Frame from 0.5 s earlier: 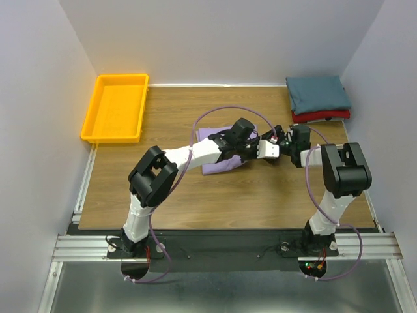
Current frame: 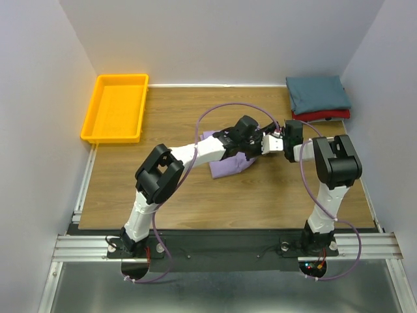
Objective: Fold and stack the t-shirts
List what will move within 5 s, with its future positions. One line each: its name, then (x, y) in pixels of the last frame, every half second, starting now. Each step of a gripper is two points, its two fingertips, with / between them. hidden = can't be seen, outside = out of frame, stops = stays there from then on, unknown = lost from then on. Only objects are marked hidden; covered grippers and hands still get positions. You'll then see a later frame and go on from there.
folded purple t-shirt: (231, 153) (244, 136) (256, 120) (269, 104) (280, 99) (287, 92) (292, 85) (297, 85) (306, 86) (310, 89) (315, 91)
robot's left gripper: (265, 154)/(265, 154) (262, 149)/(263, 153) (209, 119)/(217, 130) (195, 141)/(204, 151) (194, 140)/(203, 150) (192, 142)/(202, 153) stops
robot's right gripper: (251, 133)/(254, 142) (253, 137)/(253, 137) (262, 114)/(262, 114) (278, 79)/(278, 79) (287, 74)/(287, 74) (294, 65)/(294, 65) (300, 53)/(300, 53) (309, 54)/(309, 54) (326, 57)/(326, 57) (337, 65)/(337, 65) (337, 72)/(343, 69)

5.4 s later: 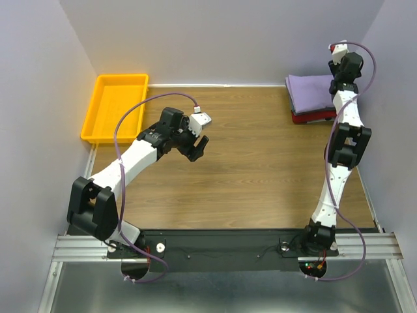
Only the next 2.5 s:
robot's left gripper: (192, 142)/(203, 154) (192, 140)/(204, 154) (186, 147)/(200, 161) (174, 142)/(191, 153) (157, 143)/(176, 151) (154, 148)/(173, 155)
robot's right gripper: (345, 72)/(356, 68) (332, 78)/(352, 74) (331, 86)/(354, 85) (326, 73)/(352, 71) (263, 147)/(279, 145) (260, 164)/(277, 162)

